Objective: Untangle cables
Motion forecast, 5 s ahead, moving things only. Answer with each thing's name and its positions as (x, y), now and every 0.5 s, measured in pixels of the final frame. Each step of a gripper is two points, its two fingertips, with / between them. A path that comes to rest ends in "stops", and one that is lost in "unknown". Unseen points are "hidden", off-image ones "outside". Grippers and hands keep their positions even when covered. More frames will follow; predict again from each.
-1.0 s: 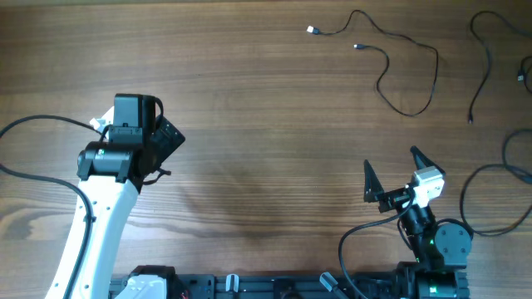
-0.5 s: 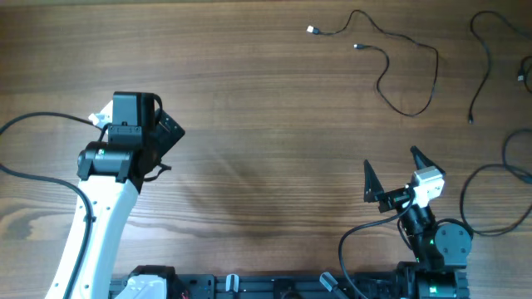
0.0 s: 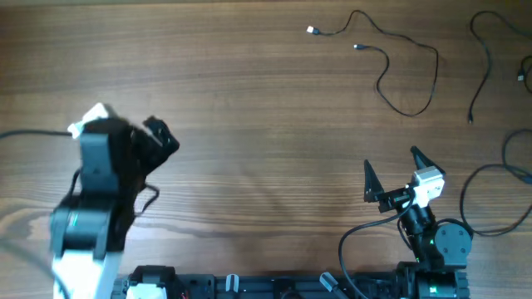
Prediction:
robot's left gripper: (127, 153)/(163, 124) (116, 212)/(158, 188) (101, 237)/(141, 216) (96, 253)/(135, 233) (83, 205)/(122, 189) (123, 161)/(156, 148) (142, 160)/(181, 157) (142, 161)/(185, 160) (140, 159)/(184, 159) (146, 158)/(189, 160) (146, 158)/(190, 160)

